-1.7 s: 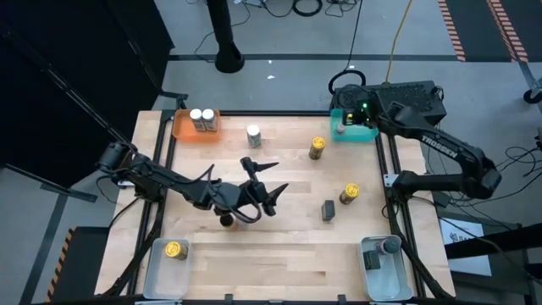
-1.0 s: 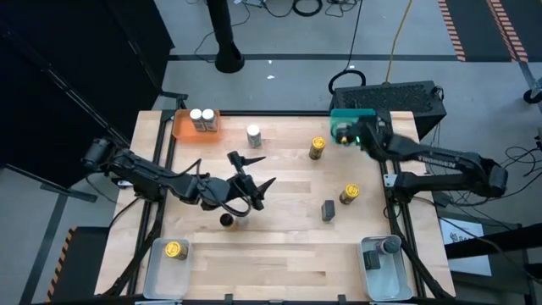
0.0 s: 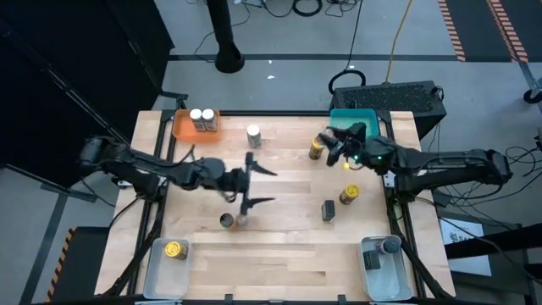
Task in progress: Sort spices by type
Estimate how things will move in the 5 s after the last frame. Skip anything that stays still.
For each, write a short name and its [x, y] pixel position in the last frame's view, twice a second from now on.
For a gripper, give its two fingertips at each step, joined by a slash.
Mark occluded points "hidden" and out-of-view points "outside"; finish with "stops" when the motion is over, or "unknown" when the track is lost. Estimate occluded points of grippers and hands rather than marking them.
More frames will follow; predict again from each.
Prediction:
small silver-capped spice jar: [321, 141] [312, 147] [303, 153] [299, 158] [299, 164] [297, 183] [297, 191] [302, 186] [328, 157] [355, 121] [357, 118]
robot's left gripper: [277, 175]/[275, 198] [295, 152]/[298, 175] [300, 148]/[303, 170] [301, 153]/[303, 167] [301, 159]/[302, 172] [299, 179]/[298, 191] [301, 185]/[299, 198] [301, 187]/[299, 200] [299, 175]/[298, 198] [296, 171]/[297, 193] [295, 171]/[296, 193]
robot's right gripper: [320, 133]/[326, 129] [302, 153]/[306, 145] [296, 156]/[300, 147] [296, 157]/[300, 149] [297, 164]/[303, 151] [309, 198]/[309, 179] [301, 199]/[302, 181] [301, 197]/[302, 186] [318, 172]/[322, 163] [357, 110]/[365, 108] [354, 116]/[361, 114]

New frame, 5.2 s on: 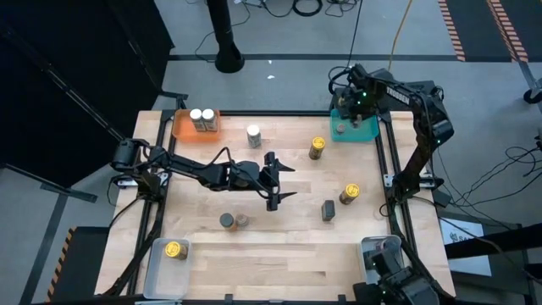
robot's left gripper: [295, 171]/[296, 192] [295, 169]/[297, 190] [295, 169]/[297, 190] [293, 175]/[294, 196] [258, 192]/[261, 214] [218, 203]/[220, 225] [227, 194]/[229, 216] [288, 142]/[291, 164] [317, 133]/[322, 152] stops
robot's right gripper: [353, 121]/[360, 120] [348, 128]/[356, 126] [347, 120]/[357, 119] [330, 119]/[338, 112] [313, 196]/[310, 182] [310, 205]/[308, 191] [310, 204]/[308, 191] [322, 179]/[323, 166] [335, 160]/[339, 147] [329, 165]/[332, 152] [328, 166]/[331, 153]

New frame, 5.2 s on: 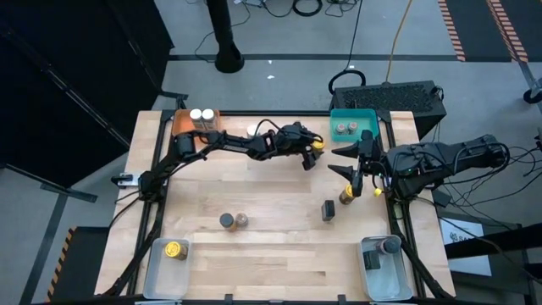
yellow-lidded spice jar: [317, 148] [317, 148] [317, 148] [260, 203] [203, 257] [180, 274] [179, 267] [176, 232] [163, 244] [157, 264] [161, 272]
robot's left gripper: [317, 136]/[323, 153] [318, 136]/[323, 149] [319, 138]/[324, 149] [276, 163]/[279, 180] [212, 246]/[207, 265] [177, 270]/[171, 289] [183, 265]/[179, 282] [181, 230]/[176, 247] [180, 225]/[172, 241] [161, 263]/[146, 273] [168, 272]/[153, 282]
robot's right gripper: [328, 166]/[331, 153] [328, 166]/[331, 153] [328, 166]/[331, 153] [338, 159]/[341, 148] [320, 167]/[324, 155] [298, 180]/[302, 170] [283, 188]/[287, 178] [274, 195]/[277, 182] [241, 220]/[244, 205] [231, 237]/[234, 221] [231, 237]/[234, 220]

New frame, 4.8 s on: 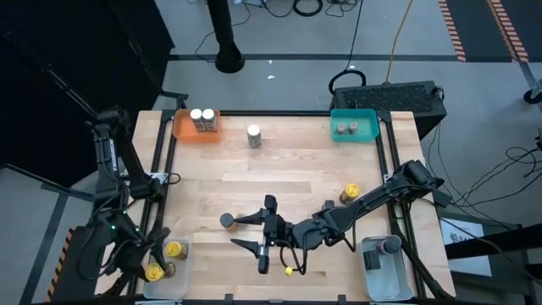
yellow-lidded spice jar: [160, 271] [163, 272] [165, 272] [167, 269] [169, 263] stops
robot's left gripper: [164, 272]/[149, 282] [172, 270]/[158, 280] [172, 271]/[157, 281] [174, 269]/[159, 279] [175, 263]/[162, 273] [176, 261]/[162, 270] [178, 260]/[162, 271] [176, 261]/[161, 274] [207, 218]/[198, 237] [237, 196]/[235, 210] [227, 177]/[228, 188]
robot's right gripper: [231, 237]/[234, 220] [231, 237]/[234, 220] [231, 237]/[234, 220] [230, 231]/[233, 214] [230, 231]/[234, 214] [230, 229]/[234, 213] [230, 229]/[234, 213] [230, 230]/[234, 213] [241, 202]/[247, 189] [293, 156]/[302, 149] [286, 142]/[295, 135]

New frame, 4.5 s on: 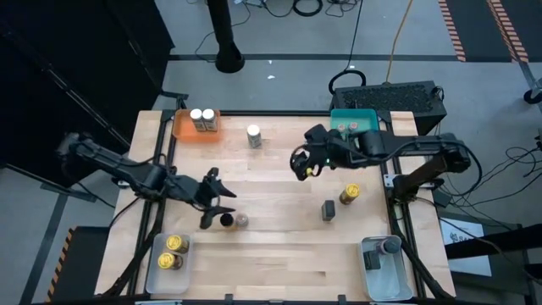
robot's left gripper: [237, 196]/[235, 210] [227, 177]/[228, 188] [226, 164]/[228, 175] [225, 159]/[228, 170] [224, 158]/[228, 168] [224, 158]/[228, 168] [225, 159]/[228, 169] [225, 159]/[228, 169] [225, 158]/[229, 169] [228, 157]/[232, 168] [229, 157]/[233, 167]
robot's right gripper: [293, 156]/[302, 149] [286, 142]/[295, 135] [324, 169]/[334, 162] [332, 200]/[344, 194] [322, 214]/[335, 210] [325, 215]/[339, 211] [322, 214]/[332, 212] [320, 214]/[326, 212] [340, 260]/[345, 257] [401, 285]/[409, 283] [397, 283]/[404, 280]

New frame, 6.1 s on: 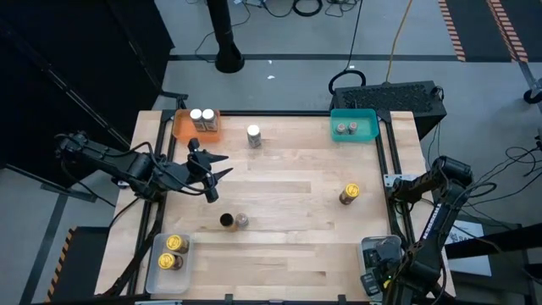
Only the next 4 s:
robot's left gripper: [229, 157]/[233, 168] [229, 157]/[233, 168] [229, 157]/[233, 168] [229, 157]/[233, 167] [231, 160]/[234, 171] [243, 176]/[245, 187] [241, 209]/[241, 221] [246, 212]/[247, 223] [242, 208]/[242, 219]
robot's right gripper: [383, 284]/[389, 282] [379, 282]/[387, 280] [377, 281]/[388, 279] [372, 262]/[377, 260] [347, 237]/[347, 236] [352, 194]/[352, 194] [340, 172]/[340, 172] [306, 171]/[306, 171] [309, 173]/[309, 173]

